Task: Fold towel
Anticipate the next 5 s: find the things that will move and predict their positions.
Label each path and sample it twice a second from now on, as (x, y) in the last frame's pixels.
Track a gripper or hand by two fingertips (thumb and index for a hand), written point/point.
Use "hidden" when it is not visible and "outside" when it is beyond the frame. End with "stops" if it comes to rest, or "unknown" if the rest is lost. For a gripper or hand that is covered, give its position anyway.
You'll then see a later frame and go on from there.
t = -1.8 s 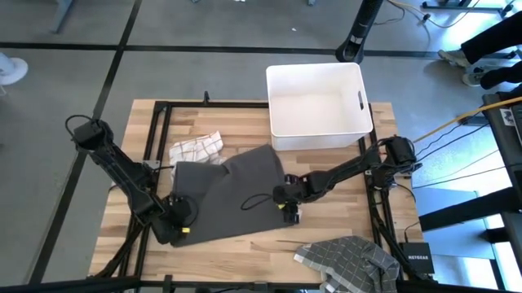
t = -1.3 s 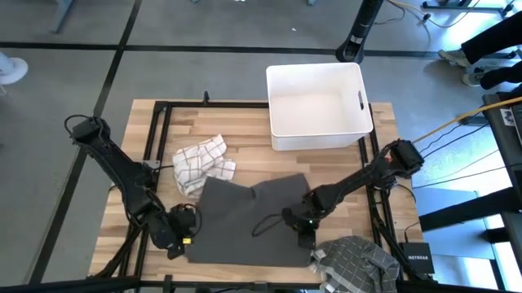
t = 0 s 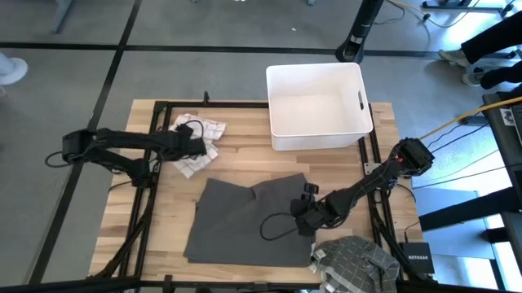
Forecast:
dark grey towel: (251, 222) (251, 222) (251, 213) (250, 211) (250, 211) (251, 213) (253, 218) stops
robot's left gripper: (179, 136)/(185, 139) (218, 175)/(219, 180) (199, 168)/(202, 173) (206, 166)/(209, 172) (207, 192)/(209, 197) (199, 211)/(201, 215) (202, 224)/(202, 230) (203, 185)/(206, 191) (194, 176)/(197, 180) (196, 176)/(200, 181) (212, 220)/(212, 227)
robot's right gripper: (295, 213)/(297, 204) (297, 202)/(299, 194) (306, 192)/(309, 184) (295, 192)/(297, 183) (285, 185)/(288, 177) (295, 173)/(299, 166) (286, 181)/(290, 174) (253, 209)/(254, 200) (244, 221)/(244, 213) (247, 223)/(246, 215) (276, 244)/(274, 234)

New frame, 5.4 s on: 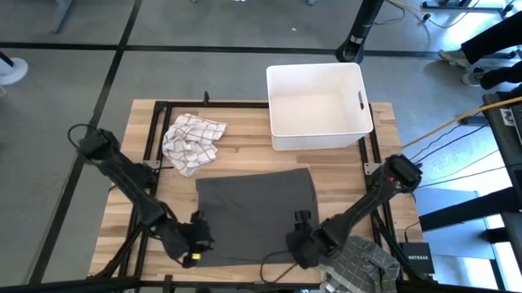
dark grey towel: (255, 218) (250, 208) (248, 201) (247, 199) (247, 199) (247, 199) (247, 199) (248, 199) (248, 197) (249, 180) (249, 173)
robot's left gripper: (214, 241)/(213, 248) (199, 216)/(201, 222) (204, 223)/(206, 230) (209, 229)/(210, 236) (210, 229)/(210, 235) (187, 229)/(187, 234) (187, 226)/(187, 231) (187, 222)/(188, 222) (195, 177)/(195, 177) (175, 124)/(176, 125) (170, 113)/(170, 113)
robot's right gripper: (295, 242)/(294, 232) (285, 218)/(283, 210) (297, 239)/(296, 229) (300, 241)/(298, 232) (298, 234)/(298, 231) (299, 232)/(299, 231) (299, 231)/(299, 231) (301, 222)/(301, 221) (306, 180)/(306, 180) (327, 120)/(327, 120) (326, 107)/(327, 106)

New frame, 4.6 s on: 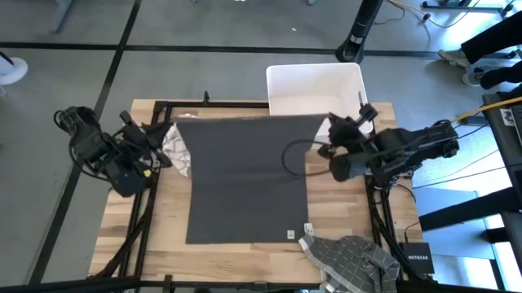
dark grey towel: (249, 177) (249, 177) (249, 195) (248, 198) (248, 200) (248, 206) stops
robot's left gripper: (172, 119)/(172, 119) (175, 122)/(175, 122) (186, 175)/(186, 176) (187, 212)/(187, 212) (189, 233)/(189, 234) (186, 240)/(186, 241) (186, 246)/(186, 247) (181, 250)/(181, 256) (213, 203)/(215, 209) (197, 197)/(201, 202) (204, 203)/(207, 209)
robot's right gripper: (329, 113)/(330, 113) (323, 115)/(324, 115) (320, 161)/(320, 160) (309, 208)/(309, 207) (310, 228)/(310, 227) (309, 238)/(309, 237) (311, 243)/(311, 242) (321, 259)/(321, 252) (291, 227)/(290, 218) (301, 218)/(301, 210) (294, 219)/(294, 210)

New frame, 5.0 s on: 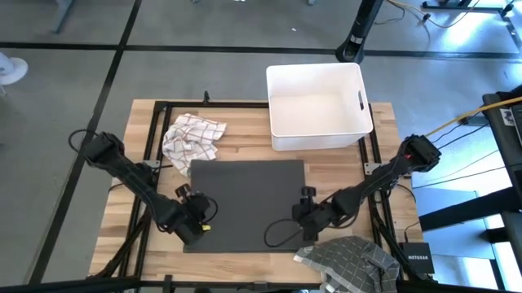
grey checked towel: (352, 264) (352, 264) (352, 264) (354, 257) (356, 248) stops
human hand: outside outside outside outside outside outside outside outside outside (447, 85)/(451, 92) (414, 43)/(408, 60)
robot's left gripper: (204, 203)/(207, 209) (231, 224)/(232, 233) (230, 229)/(229, 240) (227, 227)/(226, 238) (219, 242)/(218, 253) (199, 245)/(198, 254) (194, 246)/(193, 254) (191, 244)/(191, 248) (191, 246)/(191, 246) (191, 246)/(191, 246) (183, 251)/(183, 251)
robot's right gripper: (294, 219)/(294, 210) (277, 230)/(276, 220) (320, 260)/(320, 251) (349, 214)/(352, 206) (308, 247)/(308, 237) (285, 250)/(285, 240) (285, 253)/(284, 244) (284, 259)/(283, 249) (284, 264)/(282, 255) (287, 260)/(287, 252) (289, 259)/(289, 253)

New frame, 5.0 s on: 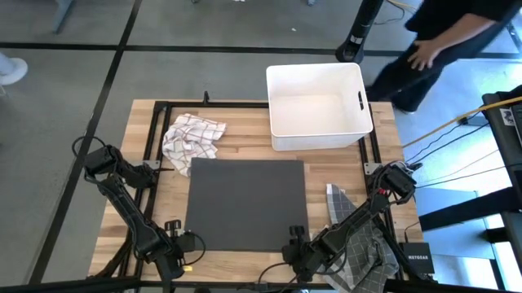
dark grey towel: (246, 206) (246, 206) (246, 206) (244, 208) (241, 210) (248, 214) (248, 214) (246, 215) stops
human hand: (414, 43)/(408, 60) (330, 50)/(334, 58) (277, 25)/(279, 34) (223, 20)/(225, 28) (139, 20)/(144, 28) (152, 8)/(157, 14) outside outside outside outside outside
robot's left gripper: (183, 251)/(183, 251) (189, 243)/(189, 248) (187, 243)/(187, 248) (182, 249)/(182, 250) (184, 256)/(184, 257) (182, 253)/(183, 261) (199, 259)/(199, 270) (197, 255)/(197, 266) (195, 258)/(195, 269) (189, 265)/(189, 276) (188, 262)/(189, 272)
robot's right gripper: (289, 259)/(289, 253) (290, 259)/(289, 252) (289, 258)/(288, 252) (289, 258)/(288, 252) (289, 258)/(288, 252) (293, 265)/(292, 259) (299, 255)/(298, 242) (306, 254)/(305, 242) (305, 262)/(303, 250) (301, 267)/(300, 255) (301, 264)/(300, 253)

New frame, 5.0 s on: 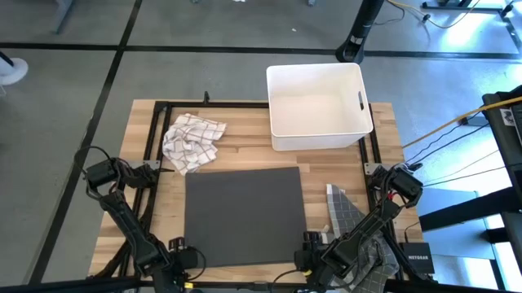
dark grey towel: (245, 217) (246, 216) (246, 216) (244, 219) (243, 220) (242, 218) (241, 199) (241, 194) (238, 193) (237, 187) (235, 186)
robot's left gripper: (188, 262)/(189, 272) (193, 257)/(193, 263) (192, 261)/(192, 262) (189, 269)/(189, 269) (187, 272)/(187, 272) (189, 260)/(189, 260) (193, 216)/(193, 216) (188, 203)/(188, 203) (182, 198)/(182, 198) (182, 192)/(182, 192) (182, 192)/(182, 192)
robot's right gripper: (301, 264)/(300, 253) (301, 260)/(301, 252) (301, 255)/(301, 252) (302, 253)/(302, 252) (303, 252)/(303, 252) (300, 240)/(300, 240) (301, 196)/(301, 196) (297, 178)/(297, 178) (287, 182)/(287, 182) (285, 164)/(285, 164) (282, 164)/(282, 163)

